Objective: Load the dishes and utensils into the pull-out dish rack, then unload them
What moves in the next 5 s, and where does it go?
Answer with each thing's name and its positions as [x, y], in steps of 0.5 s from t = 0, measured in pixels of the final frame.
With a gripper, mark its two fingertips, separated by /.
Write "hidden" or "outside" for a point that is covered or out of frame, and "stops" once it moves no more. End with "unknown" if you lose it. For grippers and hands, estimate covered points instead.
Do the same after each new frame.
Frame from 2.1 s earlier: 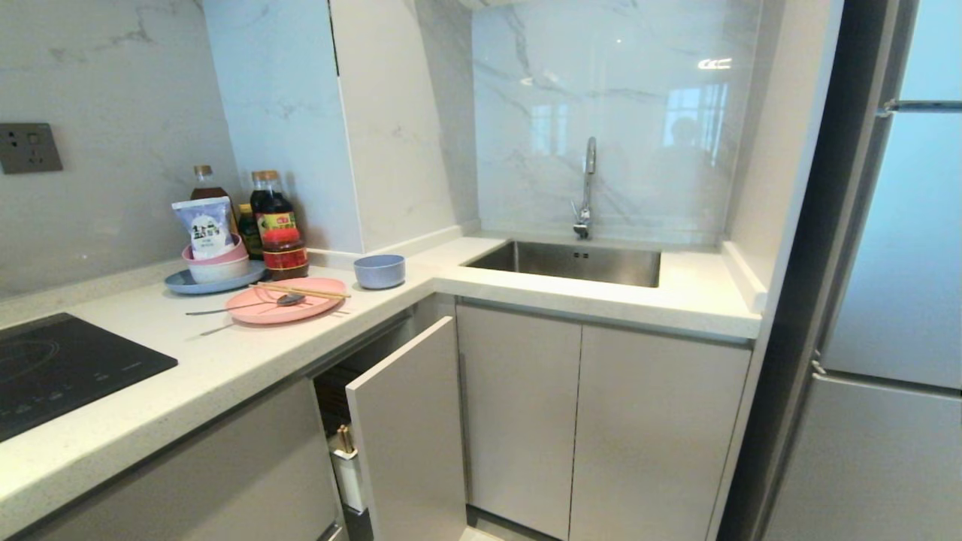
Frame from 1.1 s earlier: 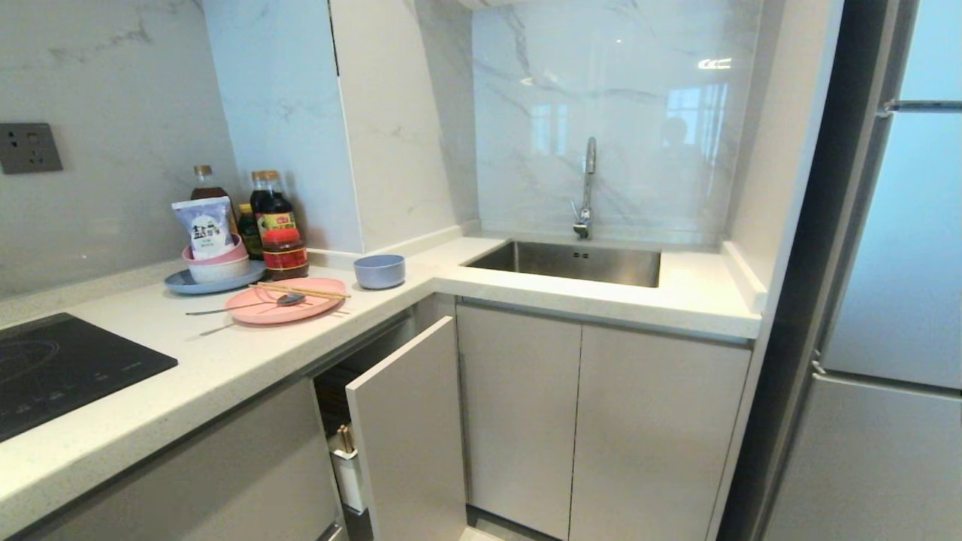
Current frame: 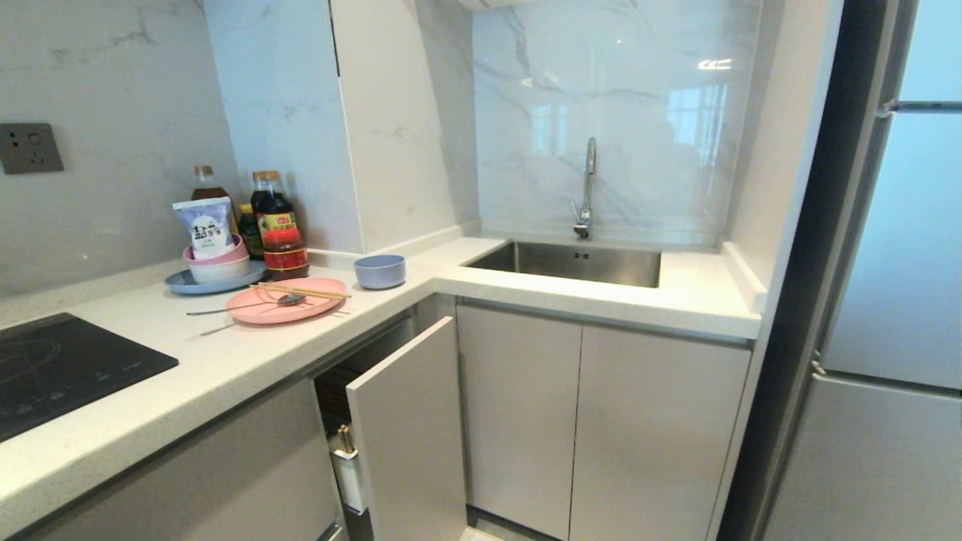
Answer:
pull-out dish rack drawer: [392, 439] [392, 439] [392, 439] [392, 439] [392, 439] [392, 439] [392, 439] [395, 440] [404, 442] [416, 445] [433, 450]
robot's left gripper: outside outside [234, 189]/[236, 189] [330, 259]/[331, 259] [353, 310]/[354, 310] [365, 333]/[366, 333] [374, 352]/[374, 352] [384, 361]/[385, 361] [396, 363]/[397, 363] [420, 374]/[421, 374] [444, 382]/[445, 382]

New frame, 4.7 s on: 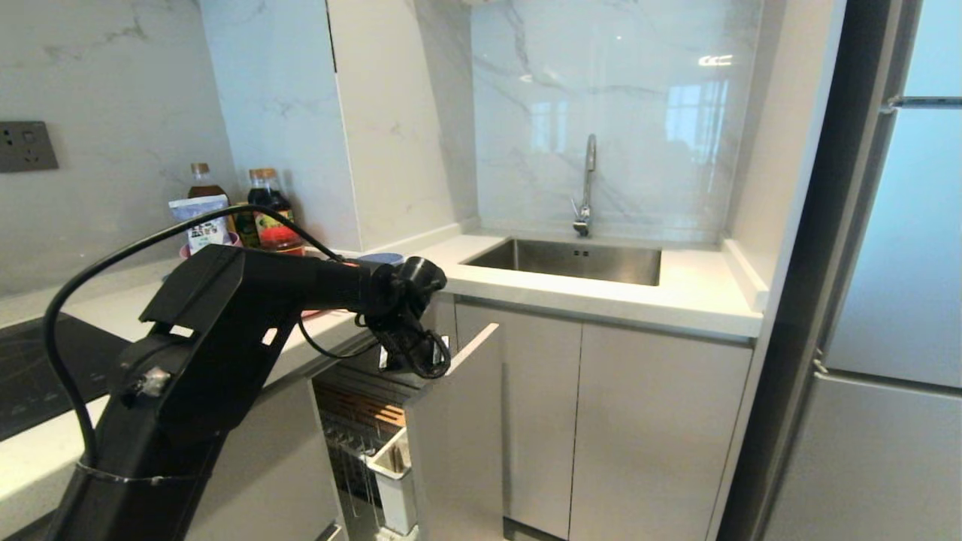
pull-out dish rack drawer: [421, 446] [439, 452] [447, 455] [455, 457] [459, 459] stops
robot's left gripper: [427, 377]/[428, 377] [452, 387]/[452, 387] [484, 409]/[485, 409] [505, 424]/[505, 424] [514, 429]/[515, 429] [509, 426]/[510, 426] [481, 388]/[482, 388] [433, 297]/[434, 297] [238, 152]/[239, 152] outside outside

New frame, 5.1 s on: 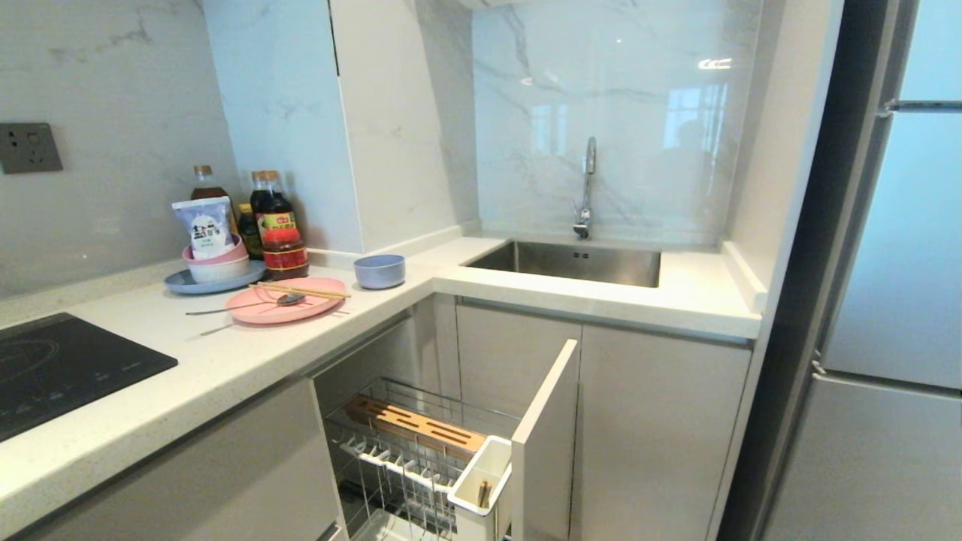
pull-out dish rack drawer: [463, 460] [463, 460] [463, 460] [463, 460] [463, 460] [460, 452] [456, 441] [451, 429] [444, 416] [437, 404] [437, 404]
pair of wooden chopsticks: [299, 292] [299, 292] [299, 292] [299, 292] [299, 292] [284, 276] [263, 257] [235, 236] [192, 213] [150, 192] [149, 191]

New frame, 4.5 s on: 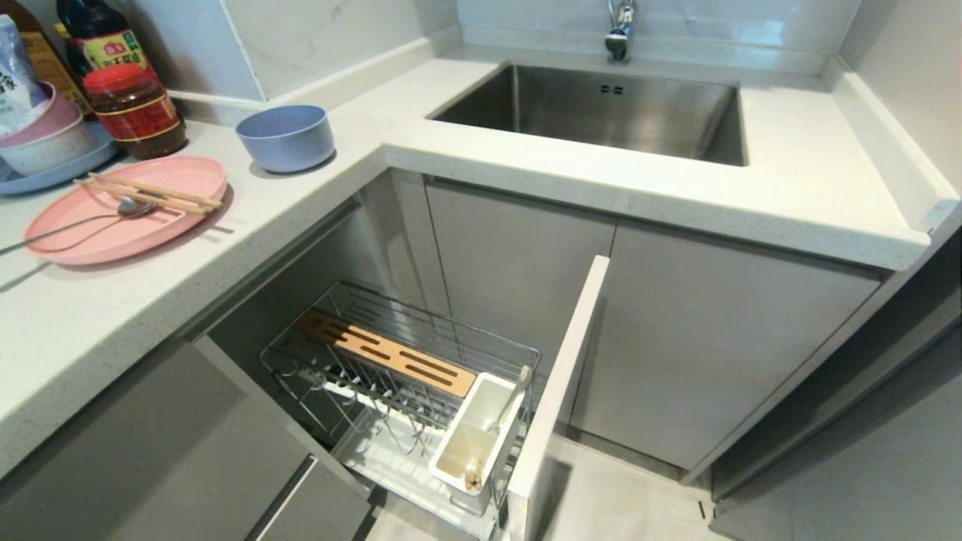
robot's left gripper: outside outside outside outside outside outside [77, 176]/[79, 175] [84, 195]/[142, 167] [107, 212]/[187, 172] [122, 225]/[210, 182] [125, 228]/[215, 185]

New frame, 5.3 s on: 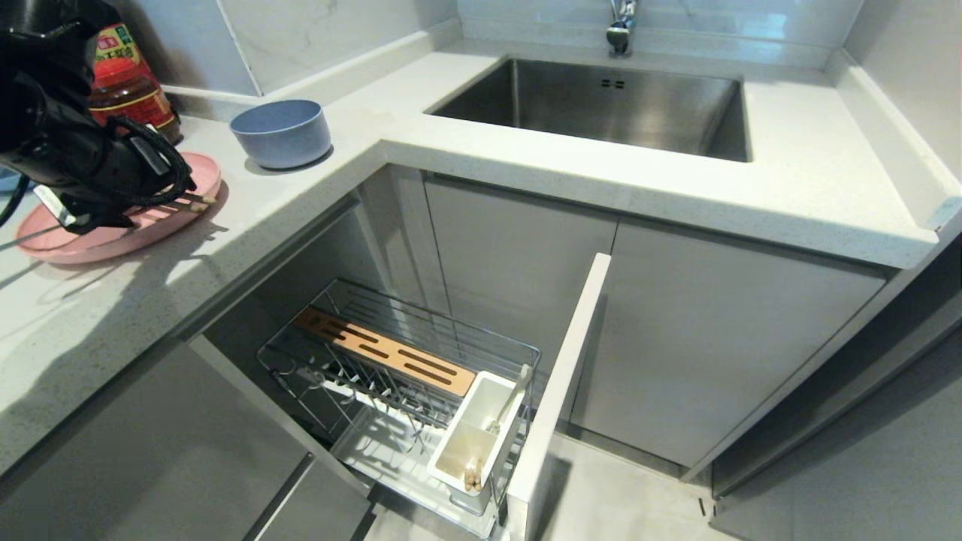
pair of wooden chopsticks: [144, 189] [112, 171] [80, 152] [89, 150] [180, 180] [221, 357] [257, 421] [303, 467] [344, 477] [373, 478] [397, 477]
robot's left gripper: [143, 223]/[203, 193] [171, 210]/[179, 206] [148, 194]/[157, 189] [87, 117]/[96, 110] [239, 192]/[247, 185] [273, 374]/[284, 371] [294, 436]/[304, 438] [298, 504]/[307, 509] [347, 500]/[355, 504] [370, 501]/[378, 505] [396, 499]/[403, 503]

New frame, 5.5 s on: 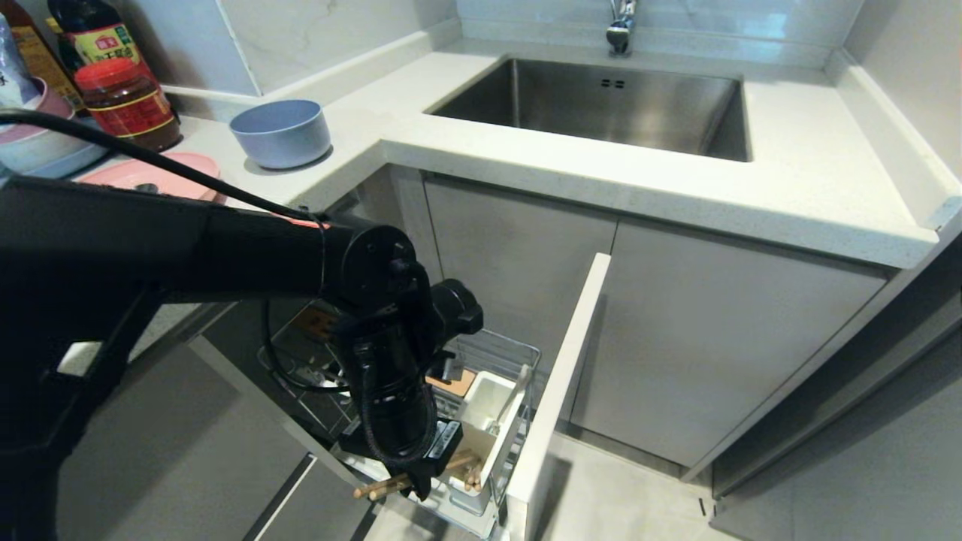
pair of wooden chopsticks: [416, 476] [423, 472] [428, 467] [431, 466] [439, 469] stops
robot's left gripper: [410, 497]/[418, 500] [422, 494]/[429, 496] [425, 488]/[431, 490] [427, 486]/[434, 488] [417, 483]/[443, 490] [402, 474]/[458, 490] [395, 452]/[433, 461] [372, 405]/[373, 405] [238, 286]/[240, 286] [95, 154]/[97, 154] outside

